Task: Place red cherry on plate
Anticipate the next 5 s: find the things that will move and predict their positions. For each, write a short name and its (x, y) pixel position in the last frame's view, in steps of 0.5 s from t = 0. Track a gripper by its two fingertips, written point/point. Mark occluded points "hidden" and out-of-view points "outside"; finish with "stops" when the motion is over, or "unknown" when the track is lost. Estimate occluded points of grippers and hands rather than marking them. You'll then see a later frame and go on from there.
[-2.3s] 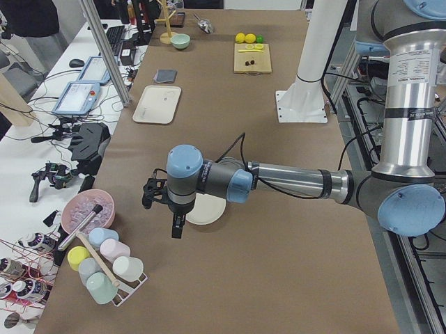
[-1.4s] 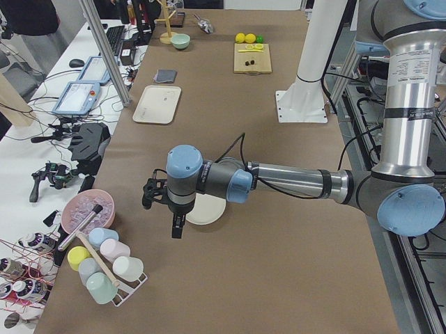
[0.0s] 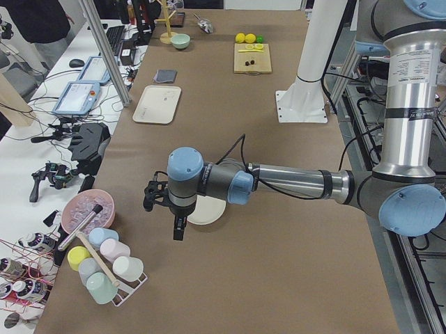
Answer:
round cream plate: (204, 203) (204, 203) (204, 203) (204, 203) (204, 203) (204, 203) (204, 203) (204, 203) (203, 202) (199, 186) (191, 146)
robot's left gripper: (179, 237)/(183, 212) (179, 237)/(184, 212) (179, 236)/(183, 211) (172, 230)/(180, 207) (176, 238)/(184, 216) (188, 234)/(195, 214) (194, 231)/(201, 213) (196, 229)/(200, 218) (198, 224)/(198, 223) (186, 216)/(187, 215) (167, 185)/(167, 184)

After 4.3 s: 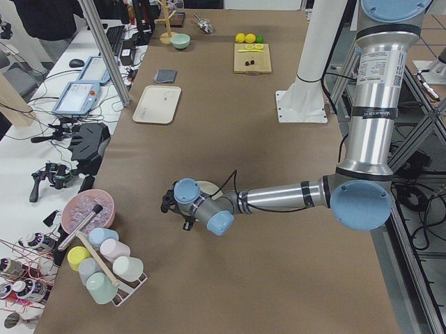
round cream plate: (202, 201) (194, 160) (186, 119) (192, 95) (206, 96) (211, 99) (216, 103) stops
robot's left gripper: (193, 221)/(193, 220) (174, 199)/(175, 198) (167, 144)/(167, 143) (190, 109)/(190, 109) (213, 110)/(213, 109) (219, 116)/(219, 115) (219, 117)/(219, 114) (209, 118)/(209, 106) (191, 123)/(194, 110) (182, 126)/(187, 113) (180, 127)/(186, 113)
robot's right gripper: outside outside outside outside outside (213, 3)/outside (216, 14)/(220, 9) (225, 30)/(228, 24) (238, 49)/(237, 43) (242, 65)/(240, 58) (243, 67)/(240, 61)

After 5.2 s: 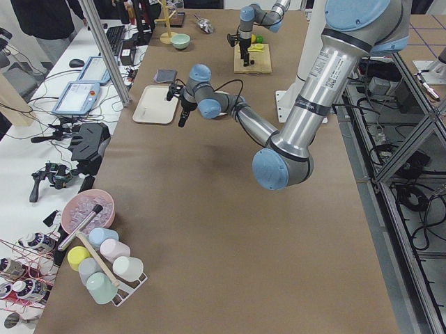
pair of dark red cherries: (249, 63) (249, 62) (244, 61) (239, 60) (234, 69) (230, 84) (225, 100) (224, 106) stops
robot's left gripper: (180, 127)/(186, 113) (180, 127)/(186, 114) (180, 127)/(186, 113) (175, 134)/(181, 121) (165, 163)/(172, 148) (165, 194)/(173, 176) (166, 206)/(173, 187) (167, 207)/(174, 188) (165, 209)/(172, 190) (166, 215)/(173, 194) (173, 220)/(178, 197)
robot's right gripper: (244, 67)/(241, 60) (247, 66)/(245, 62) (245, 64)/(245, 62) (238, 60)/(238, 58) (224, 68)/(224, 67) (213, 89)/(213, 87) (218, 107)/(218, 104) (219, 109)/(220, 106) (212, 94)/(214, 85) (199, 46)/(200, 39) (207, 11)/(208, 5)

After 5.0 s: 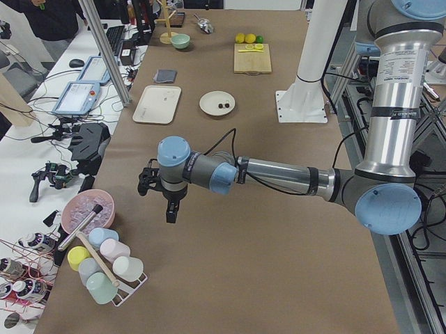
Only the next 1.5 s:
robot's left gripper: (173, 220)/(178, 198) (173, 223)/(178, 200) (172, 225)/(176, 202) (173, 230)/(177, 206)
robot's right gripper: (208, 10)/(209, 4) (221, 4)/outside stops

